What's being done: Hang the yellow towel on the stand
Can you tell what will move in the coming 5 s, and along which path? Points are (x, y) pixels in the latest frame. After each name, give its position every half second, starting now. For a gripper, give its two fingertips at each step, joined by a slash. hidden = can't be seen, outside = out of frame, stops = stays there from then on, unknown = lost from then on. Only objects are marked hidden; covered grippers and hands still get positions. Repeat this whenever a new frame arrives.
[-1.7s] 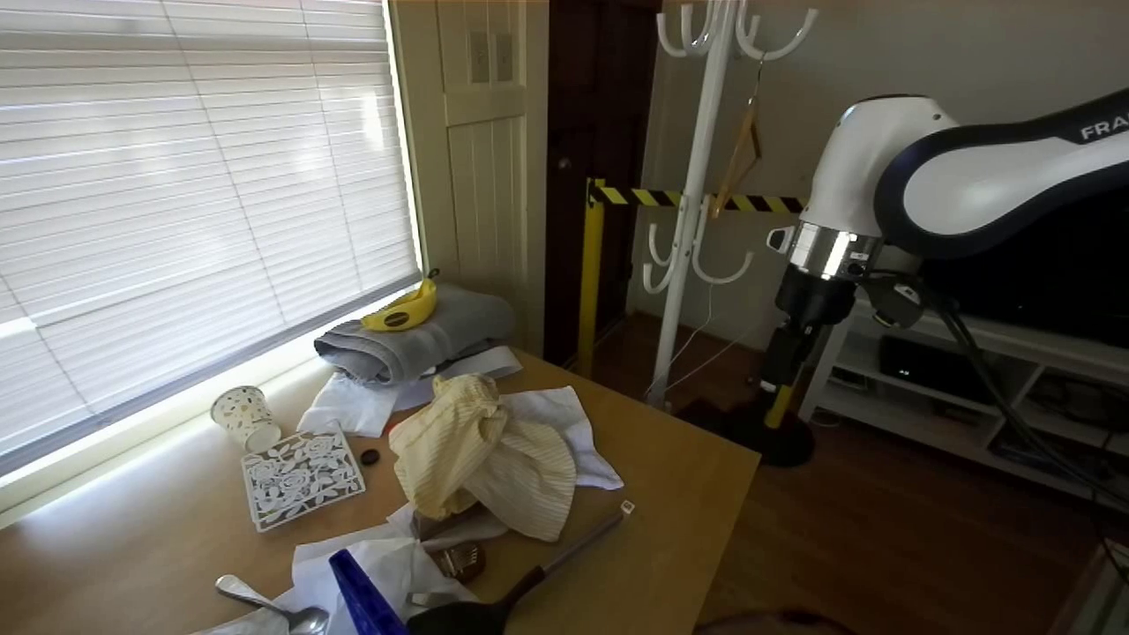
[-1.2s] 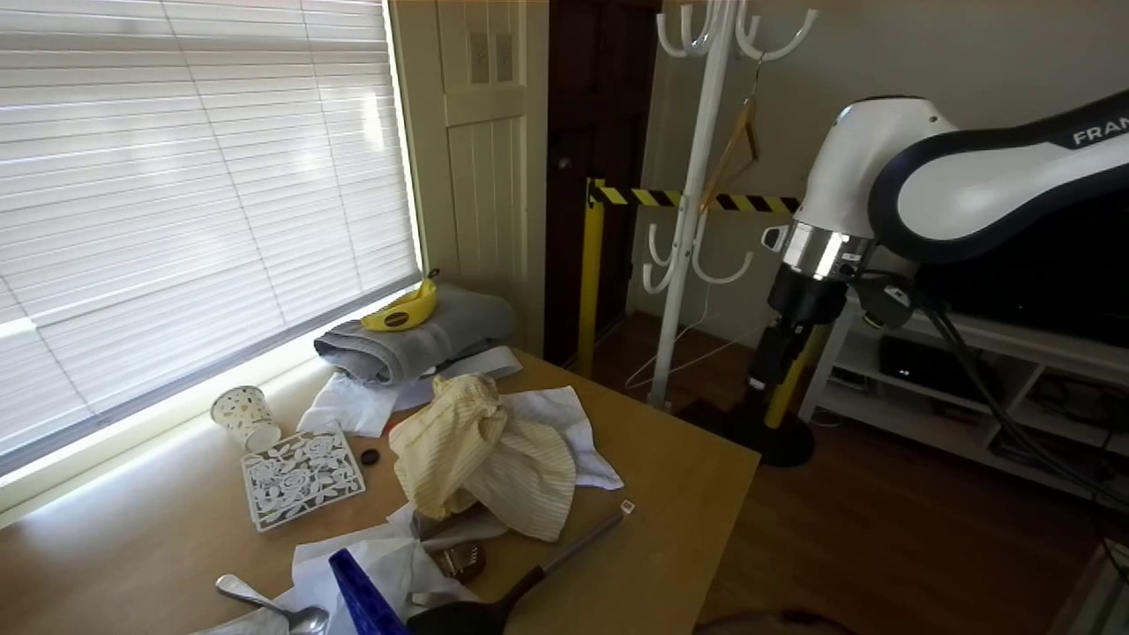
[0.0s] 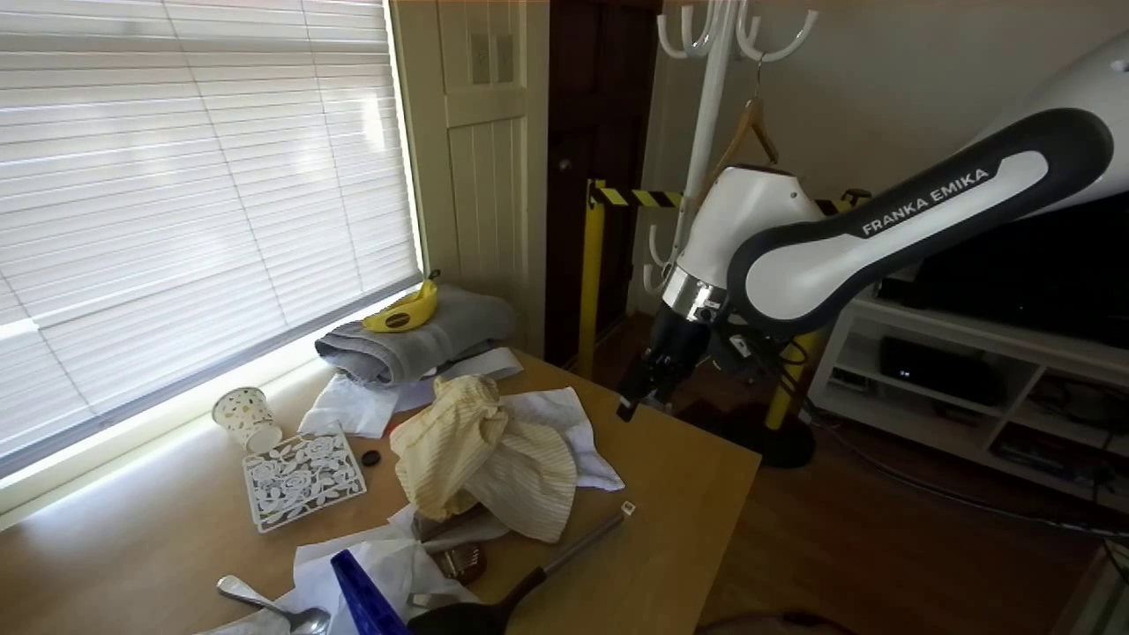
gripper: (658, 399)/(623, 414) (627, 431)/(588, 442) (598, 456)/(557, 466) (584, 478)/(542, 486) (581, 486)/(539, 493) (587, 480)/(545, 487) (581, 478)/(539, 485) (560, 481)/(519, 487) (557, 494)/(515, 498) (572, 502)/(529, 507) (567, 493)/(535, 498)

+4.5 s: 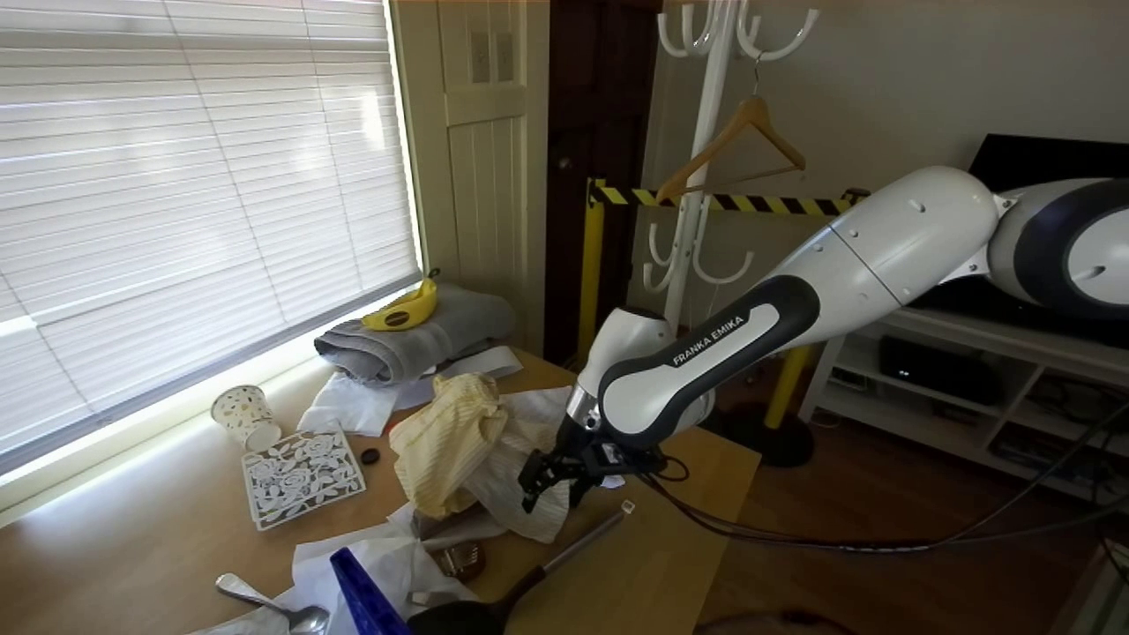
yellow towel: (480, 457) (480, 457) (478, 457) (476, 451) (493, 433) (502, 427) (569, 355) (558, 310) (525, 261) (545, 225) (564, 213)
white cloth: (552, 437) (552, 437) (552, 437) (552, 437) (555, 442) (566, 444) (605, 423) (614, 414) stops
gripper: (571, 503)/(528, 508) (568, 493)/(535, 499) (553, 494)/(543, 496) (547, 474)/(546, 474) (576, 385)/(576, 385) (584, 376)/(583, 376) (596, 267)/(596, 267) (576, 183)/(575, 183) (549, 96)/(548, 97) outside outside

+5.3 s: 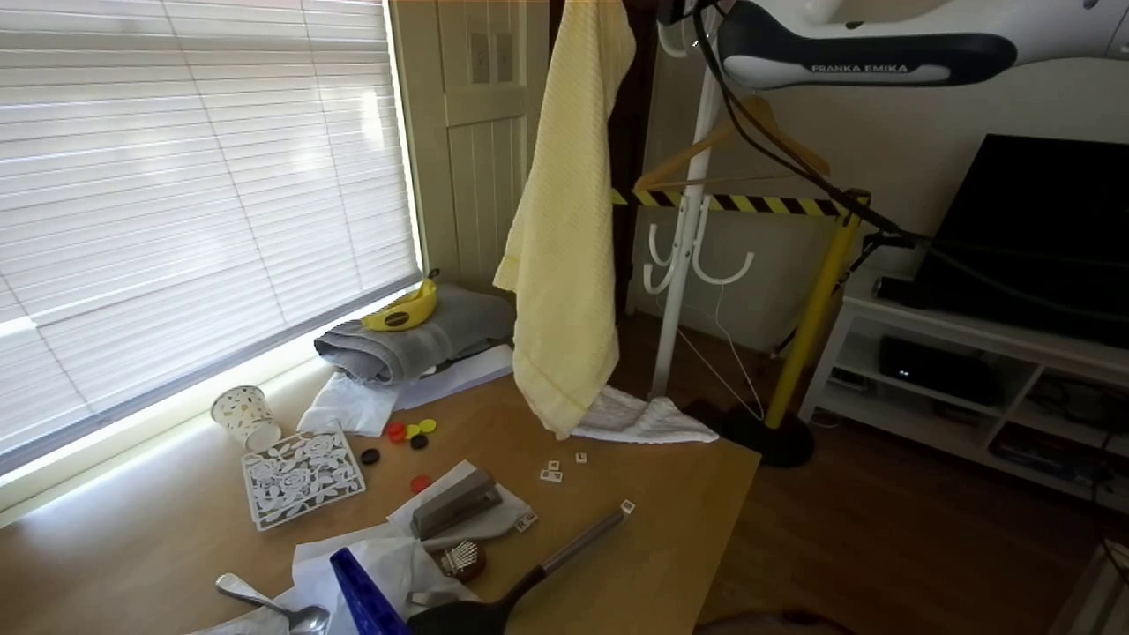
yellow towel: (570, 212) (610, 159) (617, 167) (620, 179) (620, 198) (645, 210) (645, 206) (628, 201) (640, 199) (662, 190) (670, 183)

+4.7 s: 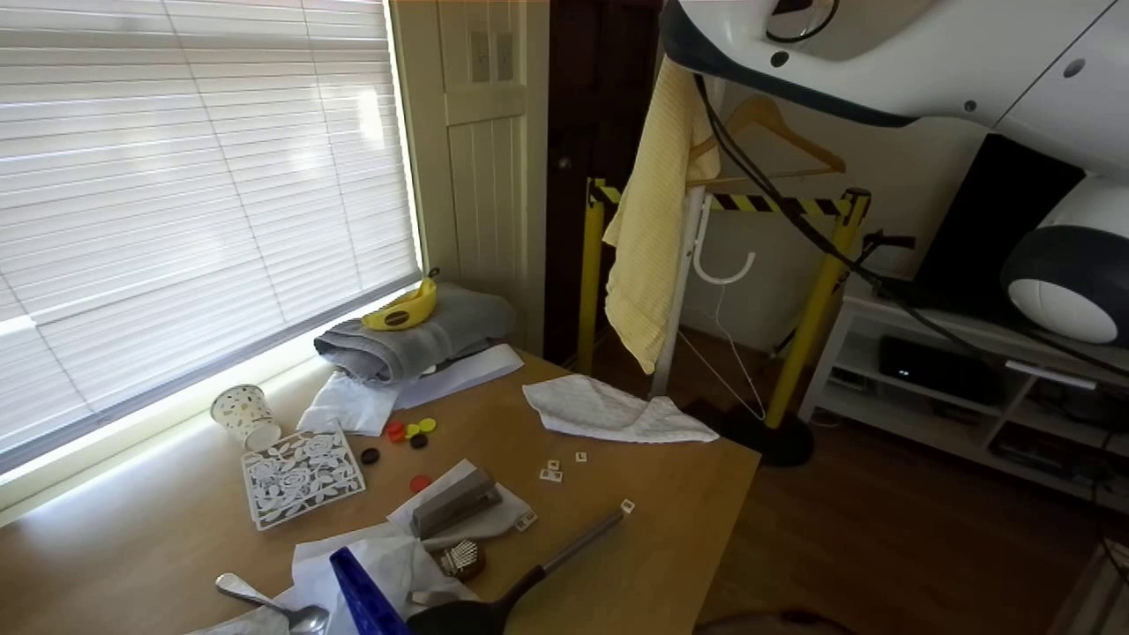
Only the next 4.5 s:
yellow towel: (665, 185) (675, 183) (692, 198) (679, 195) (663, 185) (673, 175) (692, 160) (700, 148) (677, 153) (674, 161)
wooden clothes hanger: (755, 141) (761, 145) (773, 145) (765, 144) (758, 143) (769, 143) (786, 145) (786, 145) (742, 144) (723, 148)
gripper: outside outside (851, 74)/(849, 75) (814, 122)/(812, 123) (749, 164)/(748, 165) (718, 220)/(717, 220) (722, 266)/(721, 266) (748, 274)/(737, 276) (753, 195)/(715, 204) (697, 107)/(642, 112)

